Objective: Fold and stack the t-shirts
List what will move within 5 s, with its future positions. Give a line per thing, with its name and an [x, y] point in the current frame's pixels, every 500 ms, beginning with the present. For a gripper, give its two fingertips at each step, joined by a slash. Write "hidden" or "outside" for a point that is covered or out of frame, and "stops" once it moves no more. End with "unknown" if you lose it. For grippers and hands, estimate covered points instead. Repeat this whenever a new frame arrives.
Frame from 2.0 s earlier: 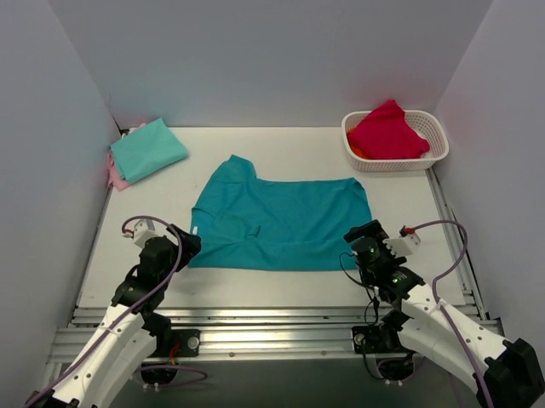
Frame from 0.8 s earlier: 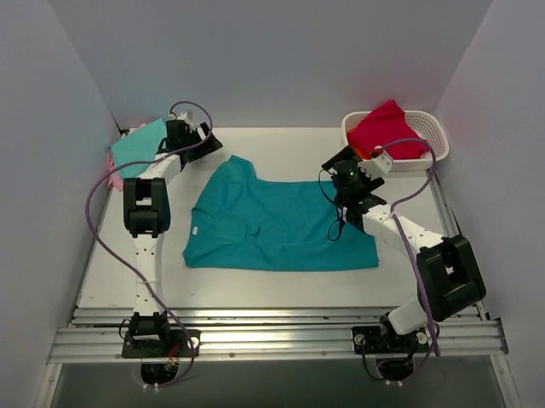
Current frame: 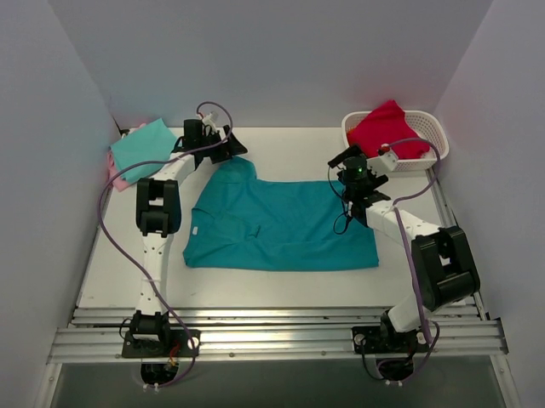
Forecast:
teal t-shirt: [278, 222] [278, 222] [278, 222] [278, 222] [278, 222] [278, 222] [280, 219] [282, 223] [283, 235] stops
left gripper: [227, 127]/[247, 151] [234, 158]/[238, 162] [234, 161]/[237, 165] [232, 163]/[234, 166] [229, 165]/[231, 168] [225, 165]/[227, 168] [219, 160]/[221, 163] [216, 169]/[218, 173] [219, 211]/[221, 215] [192, 210]/[210, 232] [200, 212]/[214, 234]
right gripper: [329, 164]/[371, 179] [332, 164]/[373, 180] [332, 169]/[371, 182] [341, 175]/[362, 181] [349, 180]/[355, 181] [351, 179]/[355, 180] [354, 172]/[358, 173] [361, 180]/[364, 182] [367, 208]/[370, 209] [363, 216]/[395, 230] [353, 212]/[398, 230]

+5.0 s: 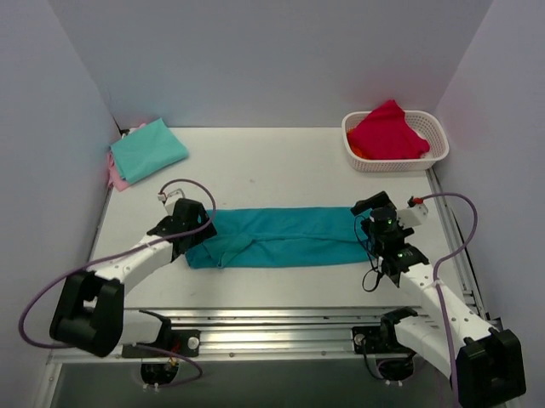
teal t-shirt: [281, 237] [278, 233] [272, 218] [263, 199] [263, 199] [263, 199] [263, 199] [263, 199] [253, 204] [239, 213] [237, 214]
left gripper: [203, 212]/[215, 234] [205, 203]/[210, 211] [208, 171]/[211, 175] [205, 113]/[236, 128] [220, 110]/[247, 109] [239, 197]/[279, 195] [253, 236]/[291, 229] [272, 241]/[290, 238] [258, 250]/[262, 252] [221, 263]/[227, 265] [216, 264]/[223, 264]
right gripper: [352, 211]/[397, 229] [350, 202]/[395, 220] [349, 186]/[392, 205] [339, 177]/[383, 195] [330, 180]/[376, 197] [334, 184]/[381, 200] [337, 186]/[384, 202] [338, 188]/[385, 204] [327, 193]/[374, 206] [299, 220]/[341, 227] [281, 271]/[308, 272]

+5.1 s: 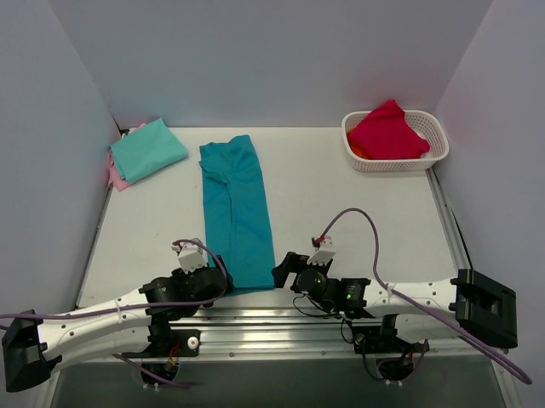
left gripper: [215, 264]/[222, 264] [215, 269]/[222, 269] [215, 269]/[220, 269] [215, 274]/[220, 275] [213, 269]/[219, 268] [209, 265]/[217, 263] [204, 266]/[214, 264] [196, 266]/[210, 264] [175, 258]/[209, 265] [170, 254]/[210, 261] [202, 260]/[230, 274]
right gripper: [276, 286]/[298, 285] [262, 293]/[277, 287] [269, 286]/[274, 287] [273, 283]/[277, 285] [275, 281]/[278, 282] [276, 278]/[280, 280] [277, 277]/[281, 278] [279, 275]/[282, 277] [280, 274]/[283, 276] [279, 272]/[282, 274] [276, 269]/[279, 271]

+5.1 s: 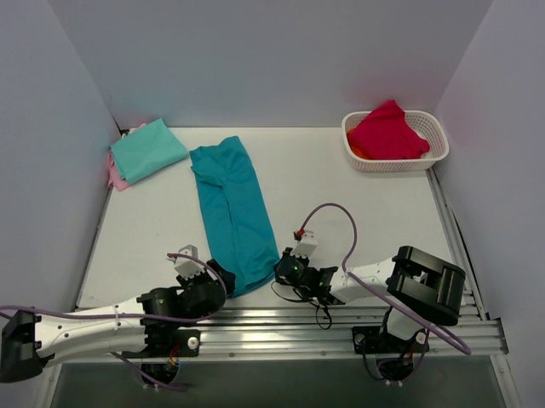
teal t-shirt: [234, 216] [234, 215] [234, 215] [233, 215] [229, 206] [226, 194] [227, 188] [225, 185] [223, 179] stops
left gripper: [209, 261]/[234, 276] [217, 256]/[240, 275] [222, 264]/[239, 278] [222, 277]/[228, 283] [222, 258]/[227, 261] [211, 233]/[213, 237] [206, 209]/[209, 212] [194, 184]/[207, 191] [166, 147]/[198, 163] [160, 133]/[193, 149] [137, 134]/[174, 148]
right gripper: [275, 269]/[278, 270] [274, 268]/[277, 269] [274, 267]/[278, 268] [275, 265]/[279, 267] [266, 245]/[269, 247] [255, 213]/[259, 215] [248, 187]/[251, 188] [241, 175]/[249, 178] [242, 174]/[259, 180] [244, 181]/[260, 187] [211, 202]/[224, 205]

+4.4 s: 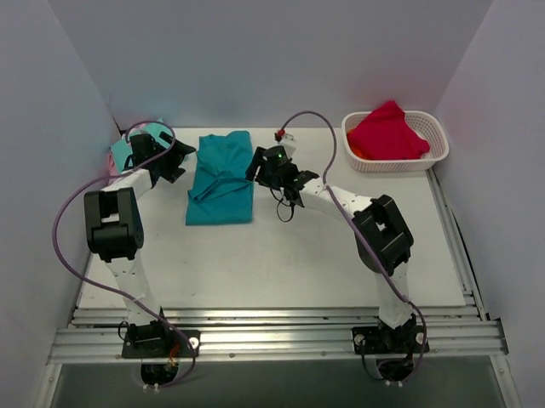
left gripper: [163, 133]/[195, 150] [137, 133]/[175, 148] stops
right gripper: [249, 178]/[265, 184] [211, 202]/[224, 206] [212, 196]/[224, 198] [216, 195]/[227, 197] [215, 195]/[225, 198] [218, 192]/[229, 195] [216, 196]/[230, 199] [213, 194]/[227, 198] [218, 191]/[227, 194] [220, 183]/[228, 187] [217, 150]/[239, 164]

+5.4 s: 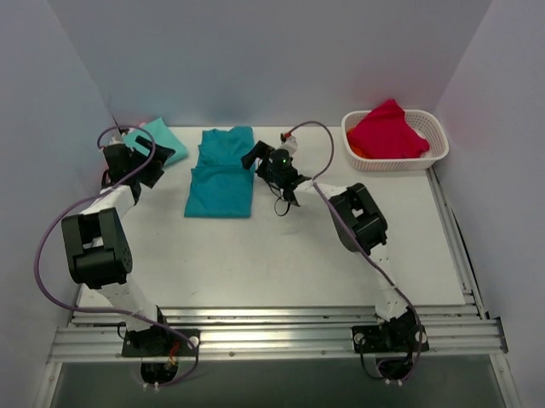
teal t-shirt: [221, 173] [223, 174] [223, 174] [223, 173] [223, 174] [239, 185] [251, 200] [253, 201] [254, 201] [255, 203] [251, 215]
left gripper: [138, 137]/[175, 151] [157, 170]/[189, 188] [168, 188]/[198, 207] [169, 191]/[197, 208] [186, 212]/[190, 215] [188, 211]/[199, 217] [188, 215]/[219, 231] [194, 234]/[220, 253] [205, 226]/[224, 243] [221, 241]/[224, 244] [218, 241]/[222, 243]
right gripper: [244, 164]/[262, 176] [239, 197]/[259, 209] [231, 217]/[250, 227] [227, 215]/[244, 224] [239, 215]/[243, 219] [255, 221]/[259, 225] [264, 232]/[267, 235] [273, 236]/[276, 240] [275, 235]/[278, 239] [278, 233]/[281, 237] [279, 230]/[283, 233]

